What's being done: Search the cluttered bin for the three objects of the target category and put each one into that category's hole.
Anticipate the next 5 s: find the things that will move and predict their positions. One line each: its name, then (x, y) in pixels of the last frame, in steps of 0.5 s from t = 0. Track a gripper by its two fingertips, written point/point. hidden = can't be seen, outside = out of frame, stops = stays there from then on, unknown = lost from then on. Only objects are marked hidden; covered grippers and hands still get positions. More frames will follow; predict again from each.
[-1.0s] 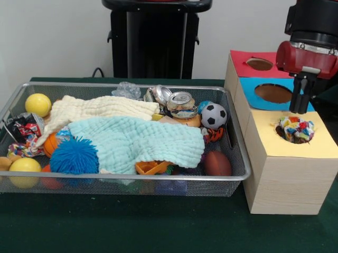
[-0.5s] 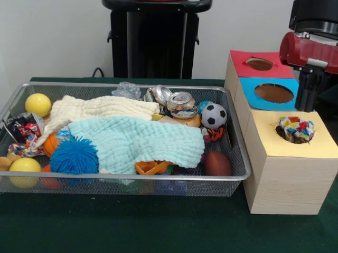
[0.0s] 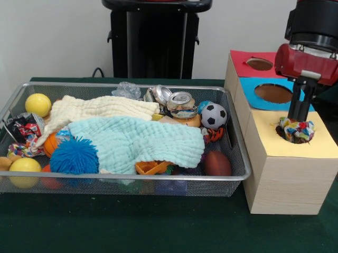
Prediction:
crumpled multicolored wrapper: (296, 130) (298, 132) (299, 138) hidden hidden hidden hidden hidden hidden hidden hidden
gripper: (295, 117)/(295, 117) (285, 127)/(285, 127) (281, 138)/(281, 138) (285, 150)/(285, 150) (288, 149)/(288, 149) (290, 141)/(290, 141) (281, 118)/(281, 118) (270, 101)/(270, 101) (238, 101)/(238, 101) (202, 103)/(202, 103) (155, 102)/(155, 102)

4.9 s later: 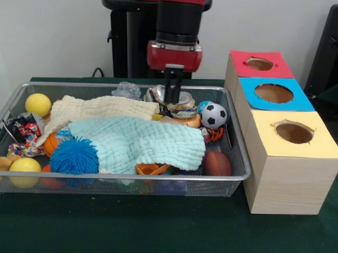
gripper: (152, 102)/(152, 102) (90, 93)/(90, 93) (76, 96)/(76, 96) (89, 103)/(89, 103) (89, 104)/(89, 104) (79, 112)/(79, 112) (72, 122)/(72, 122) (63, 130)/(63, 130) (49, 132)/(49, 132) (46, 132)/(46, 132) (48, 130)/(48, 130)

